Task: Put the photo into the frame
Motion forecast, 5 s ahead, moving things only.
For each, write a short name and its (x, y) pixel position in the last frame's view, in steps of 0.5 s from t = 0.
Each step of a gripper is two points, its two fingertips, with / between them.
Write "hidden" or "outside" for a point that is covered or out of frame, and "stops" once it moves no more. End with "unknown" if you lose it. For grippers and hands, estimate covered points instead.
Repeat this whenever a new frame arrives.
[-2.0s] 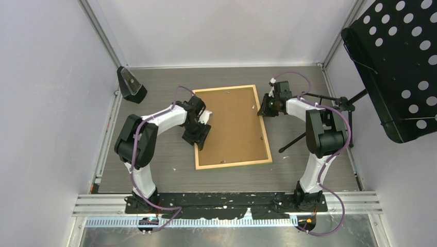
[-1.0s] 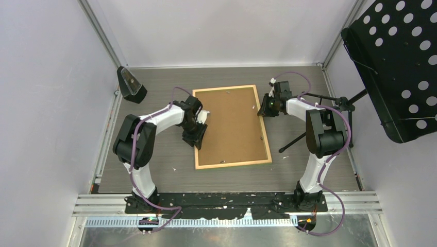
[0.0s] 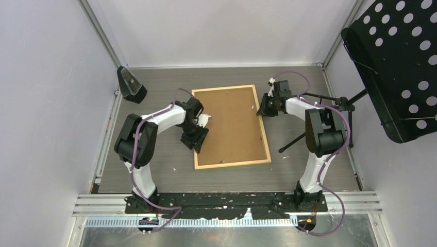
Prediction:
robot's left gripper: (192, 149)/(199, 152) (192, 148)/(199, 152) (193, 148)/(198, 150) (192, 145)/(202, 149) (192, 144)/(199, 147) (193, 145)/(198, 147) (193, 144)/(198, 146) (193, 142)/(198, 145) (187, 134)/(201, 139) (190, 135)/(203, 136) (190, 138)/(198, 138)

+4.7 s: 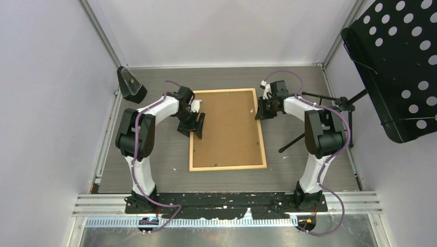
robot's right gripper: (256, 119)/(259, 119) (257, 122)/(259, 122) (256, 123)/(261, 122) (252, 113)/(261, 112) (253, 114)/(263, 113) (253, 115)/(262, 114) (254, 115)/(261, 114) (256, 115)/(261, 114) (257, 115)/(261, 114) (257, 115)/(262, 114) (257, 112)/(263, 110)

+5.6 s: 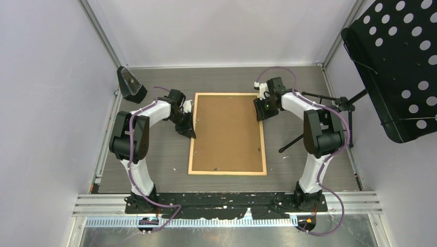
wooden picture frame with brown backing: (227, 134) (228, 135) (229, 134) (228, 130) (227, 125) stops
robot's right gripper: (258, 120)/(264, 118) (260, 132)/(266, 129) (262, 133)/(265, 132) (258, 120)/(261, 119) (250, 113)/(257, 111) (256, 122)/(265, 118) (259, 131)/(266, 127) (260, 132)/(265, 130) (261, 131)/(265, 129) (262, 131)/(265, 129) (258, 129)/(265, 127)

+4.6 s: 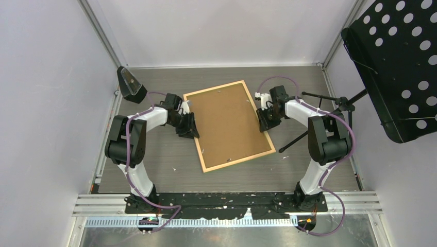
wooden picture frame with brown backing: (227, 125) (227, 125) (228, 125) (229, 125) (228, 125) (224, 123) (222, 132) (222, 139) (222, 143) (224, 146) (224, 147)
robot's left gripper: (194, 138)/(199, 136) (194, 138)/(199, 137) (195, 138)/(200, 137) (196, 138)/(200, 137) (196, 138)/(202, 137) (188, 137)/(201, 135) (173, 122)/(190, 123) (169, 123)/(186, 124) (169, 120)/(187, 122) (172, 127)/(187, 128) (178, 131)/(191, 133)
robot's right gripper: (261, 131)/(265, 129) (258, 129)/(265, 127) (259, 127)/(265, 124) (256, 116)/(261, 114) (258, 115)/(260, 114) (252, 111)/(254, 110) (245, 112)/(246, 110) (243, 114)/(244, 112) (236, 116)/(236, 113) (234, 117)/(234, 115) (233, 118)/(233, 116)

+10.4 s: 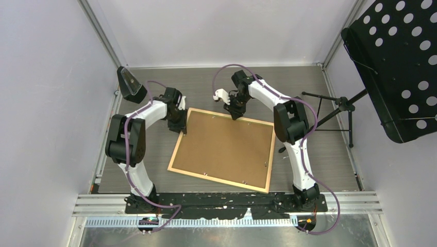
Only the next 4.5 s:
robot's left gripper: (181, 132)/(186, 132) (182, 132)/(186, 132) (183, 132)/(185, 132) (182, 132)/(185, 132) (182, 132)/(184, 133) (180, 132)/(185, 133) (181, 132)/(184, 133) (182, 133)/(183, 133) (178, 132)/(183, 134) (170, 127)/(181, 129)

